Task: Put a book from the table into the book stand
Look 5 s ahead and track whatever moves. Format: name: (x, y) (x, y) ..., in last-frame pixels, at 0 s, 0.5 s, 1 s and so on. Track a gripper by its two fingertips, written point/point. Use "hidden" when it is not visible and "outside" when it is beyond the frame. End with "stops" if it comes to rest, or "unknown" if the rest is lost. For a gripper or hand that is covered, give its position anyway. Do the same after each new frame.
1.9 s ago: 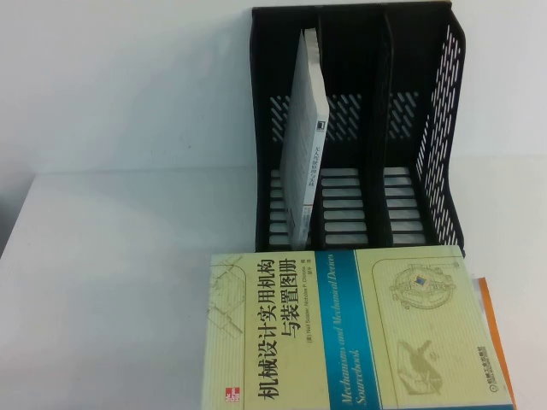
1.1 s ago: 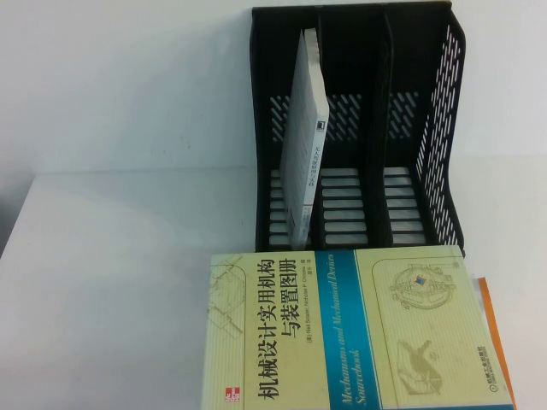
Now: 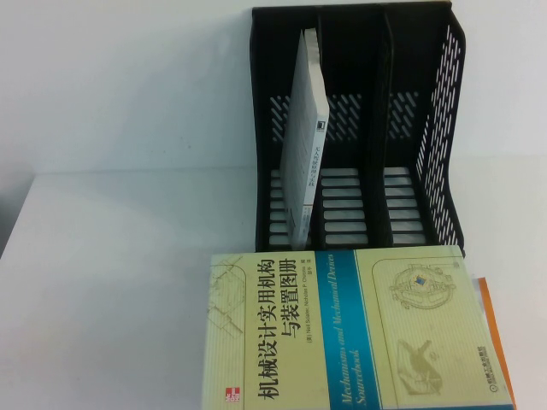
yellow and blue hardcover book: (347, 335) (347, 335) (347, 335) (347, 335) (347, 335) (347, 335) (347, 335) (347, 335) (346, 334) (345, 334) (320, 339)
robot's left gripper: outside outside outside outside outside (82, 339)/(82, 339) (128, 320)/(128, 320) (103, 288)/(103, 288) (109, 276)/(109, 276) (108, 289)/(108, 289) (105, 294)/(105, 294)
robot's right gripper: outside outside outside outside outside (530, 286)/(530, 286) (509, 303)/(509, 303) (501, 301)/(501, 301) (512, 311)/(512, 311) (482, 317)/(482, 317) (451, 335)/(451, 335)

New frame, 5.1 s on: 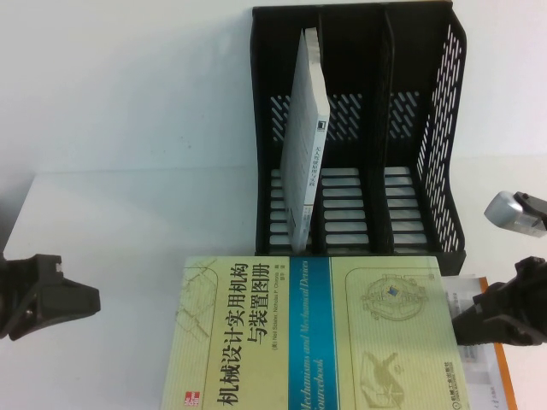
yellow and blue hardcover book: (314, 341) (310, 342) (308, 343) (301, 341) (286, 337) (269, 301) (251, 245) (232, 190) (306, 141) (355, 111) (349, 105)
robot's left gripper: (100, 298)/(100, 298) (110, 321)/(133, 290) (165, 344)/(182, 312) (208, 362)/(227, 335) (206, 357)/(220, 338) (181, 235)/(195, 227) (225, 170)/(240, 170) (211, 95)/(229, 92) (301, 33)/(325, 33) outside outside
robot's right gripper: (451, 335)/(451, 335) (449, 340)/(449, 340) (447, 346)/(447, 346) (447, 348)/(447, 348) (447, 349)/(447, 349) (445, 352)/(445, 352) (446, 350)/(446, 350) (446, 349)/(446, 349) (461, 339)/(461, 339) (514, 312)/(514, 312) (518, 313)/(518, 313)

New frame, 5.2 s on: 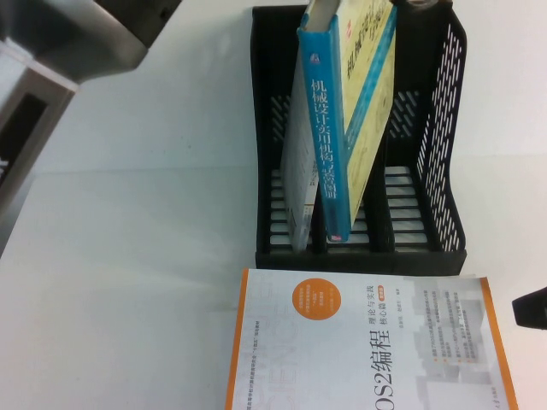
yellow and blue hardcover book: (346, 102) (345, 77) (338, 88) (327, 100) (325, 128) (329, 136) (335, 128) stops
robot's left gripper: outside outside outside outside (318, 38)/(337, 35) (303, 21)/(337, 17) outside outside outside outside outside
robot's right gripper: (518, 313)/(518, 313) (518, 315)/(518, 315) (522, 321)/(522, 321) (523, 319)/(523, 319) (529, 313)/(529, 313) (534, 315)/(534, 315) outside outside outside outside outside

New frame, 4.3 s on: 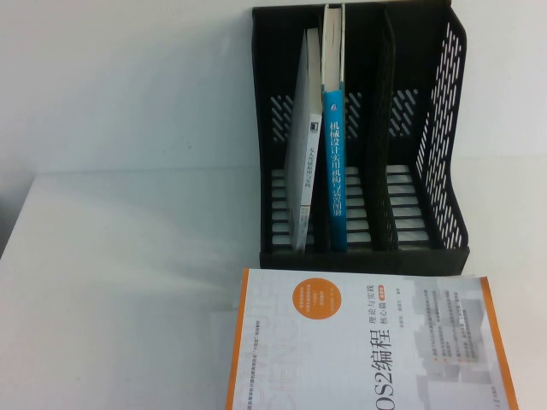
robot's left gripper: outside outside (229, 133)/(229, 133) (188, 244)/(188, 244) (16, 269)/(16, 269) outside outside stops

